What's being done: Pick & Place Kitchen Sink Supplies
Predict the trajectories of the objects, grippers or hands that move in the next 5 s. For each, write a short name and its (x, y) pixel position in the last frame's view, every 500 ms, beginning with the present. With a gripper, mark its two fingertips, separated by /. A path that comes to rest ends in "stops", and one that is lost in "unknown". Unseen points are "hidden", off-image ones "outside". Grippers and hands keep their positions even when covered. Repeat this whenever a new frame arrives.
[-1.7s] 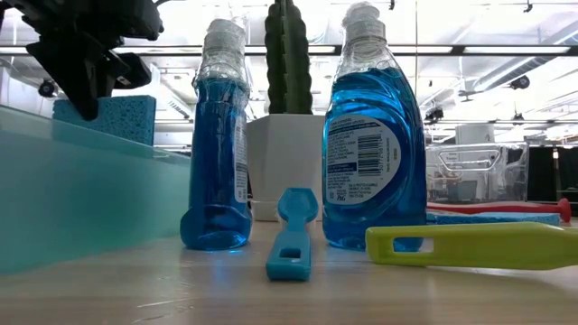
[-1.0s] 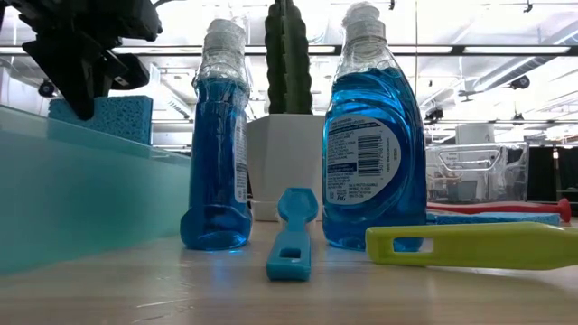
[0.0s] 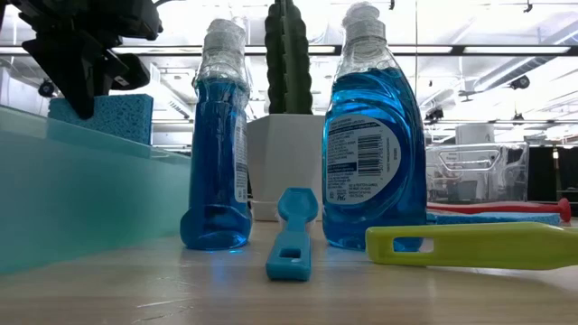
robot's left gripper: (97, 104)/(92, 101) (94, 108)/(89, 105) (97, 107)/(92, 104) (97, 106)/(92, 103) (100, 107)/(89, 100) (104, 109)/(88, 98) (102, 106)/(86, 95) (114, 81)/(100, 66) (145, 21)/(135, 1) outside outside

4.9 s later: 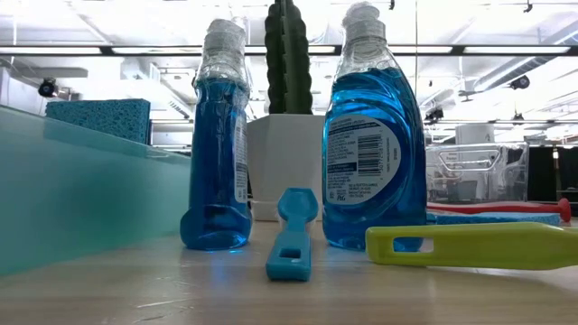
blue sponge: (490, 222) (490, 222) (490, 222) (490, 222) (491, 223) (479, 223) (486, 188) (459, 31) hidden hidden hidden
robot's right gripper: outside (495, 1)/(479, 29) (548, 147)/(516, 153) (548, 194)/(516, 193) (560, 224)/(527, 220) (524, 245)/(515, 242) (518, 187)/(517, 187) (481, 11)/(481, 11) outside outside outside

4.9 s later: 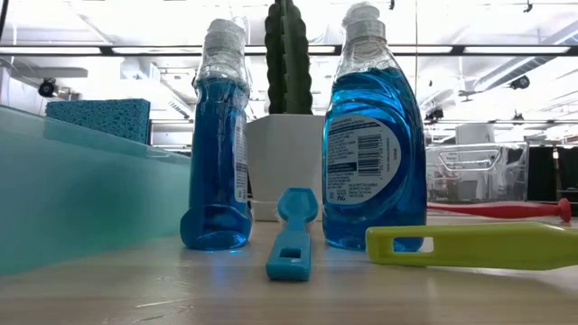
blue sponge: hidden hidden hidden hidden hidden hidden hidden hidden (11, 0) (33, 32) (29, 88)
robot's left gripper: outside outside outside outside outside outside outside outside outside (26, 6)/outside (29, 56)/(21, 53)

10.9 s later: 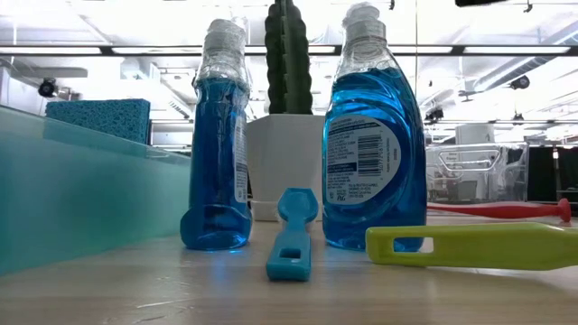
blue sponge: hidden hidden hidden hidden hidden (365, 222) (365, 222) (365, 219) hidden (359, 136) (348, 51)
robot's right gripper: outside (421, 85)/(439, 102) (414, 152)/(425, 162) (398, 199)/(409, 208) (405, 204)/(416, 213) (402, 219)/(414, 228) (390, 216)/(402, 224) (396, 229)/(399, 231) (390, 202)/(391, 202) (382, 133)/(382, 133) (364, 50)/(364, 50)

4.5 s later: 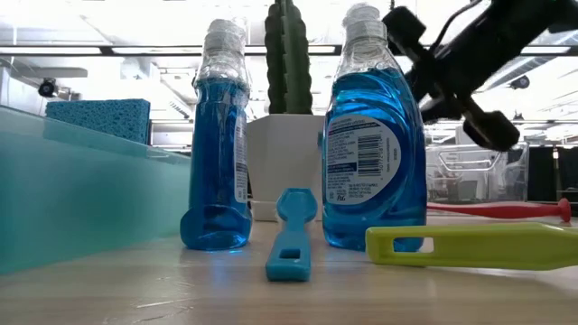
blue sponge: (360, 142) (348, 51) hidden hidden hidden hidden hidden hidden hidden hidden hidden
robot's right gripper: (382, 137)/(382, 137) (366, 56)/(366, 57) outside outside outside outside outside outside outside outside outside

